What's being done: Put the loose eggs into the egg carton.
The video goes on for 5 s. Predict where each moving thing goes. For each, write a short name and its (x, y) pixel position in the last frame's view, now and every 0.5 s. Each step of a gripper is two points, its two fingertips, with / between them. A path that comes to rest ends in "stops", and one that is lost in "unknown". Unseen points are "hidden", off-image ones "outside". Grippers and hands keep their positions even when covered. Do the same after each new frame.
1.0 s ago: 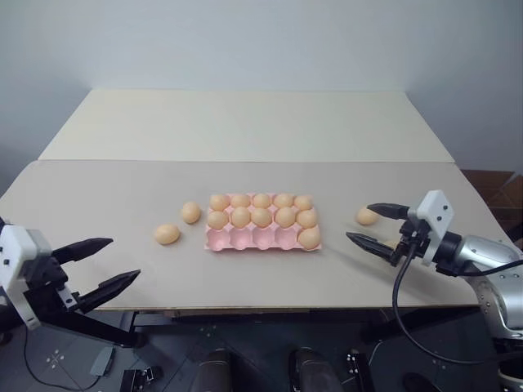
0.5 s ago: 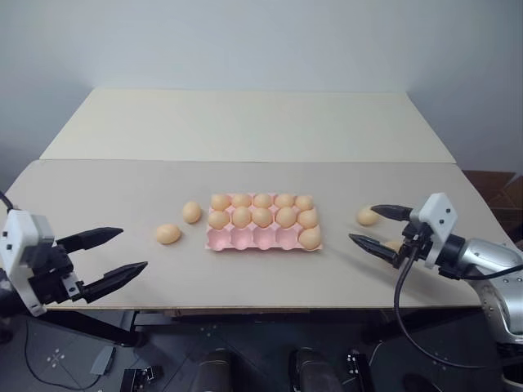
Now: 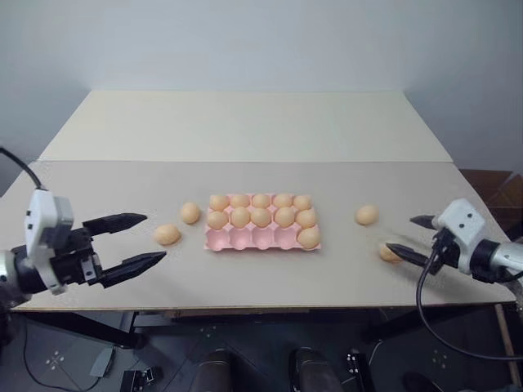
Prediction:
brown egg: (391, 252) (368, 236) (322, 220) (289, 233) (281, 235) (278, 235) (276, 235) (274, 235) (275, 236) (279, 236) (281, 236)
brown egg: (367, 215) (362, 213) hidden (367, 213) (360, 213) (350, 208) (338, 201) (326, 194) (277, 215) (256, 235) (257, 235)
brown egg: (167, 234) (162, 236) (160, 237) (162, 235) (160, 235) (156, 237) (153, 238) (151, 239) (153, 238) (157, 237) (160, 236)
brown egg: (190, 213) (185, 214) (184, 214) (186, 213) (184, 213) (181, 214) (178, 215) (176, 216) (177, 216) (181, 215) (184, 214)
left gripper: (148, 216)/(167, 252) (152, 218)/(170, 253) (160, 220)/(178, 255) (168, 216)/(184, 252) (131, 223)/(150, 255) (117, 229)/(137, 259) (125, 228)/(145, 258) (133, 226)/(154, 258) (129, 234)/(150, 263) (120, 241)/(144, 268) (116, 233)/(147, 251)
right gripper: (409, 219)/(386, 243) (378, 217)/(360, 239) (325, 210)/(313, 233) (299, 205)/(284, 235) (374, 214)/(354, 243) (387, 213)/(366, 238) (355, 199)/(337, 218) (324, 185)/(309, 198) (294, 195)/(279, 218) (296, 203)/(281, 238) (310, 212)/(304, 252)

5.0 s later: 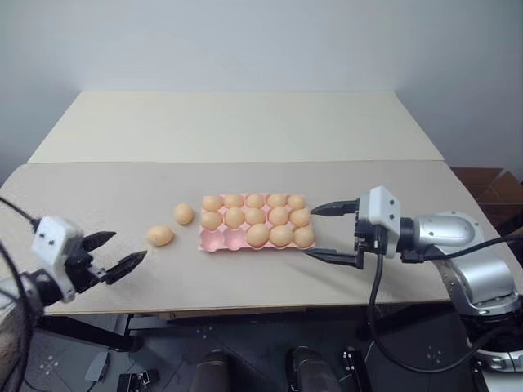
brown egg: (160, 236) (158, 237) (159, 244) (221, 235) (233, 236) stops
brown egg: (184, 214) (182, 214) (182, 214) (184, 213) hidden (187, 213) (187, 213) (184, 214) (190, 220) (201, 231) (208, 239)
left gripper: (116, 233)/(147, 251) (159, 226)/(181, 242) (163, 234)/(177, 246) (223, 223)/(237, 240) (226, 207)/(242, 235) (125, 228)/(147, 256) (138, 205)/(163, 227) (174, 202)/(196, 213) (187, 205)/(207, 218) (196, 207)/(215, 226) (189, 194)/(209, 221)
right gripper: (310, 212)/(304, 252) (315, 208)/(306, 247) (321, 207)/(311, 247) (327, 207)/(315, 246) (332, 207)/(320, 245) (339, 212)/(328, 249) (342, 210)/(331, 247) (342, 208)/(329, 246) (342, 207)/(328, 245) (342, 205)/(326, 243) (342, 203)/(325, 241)

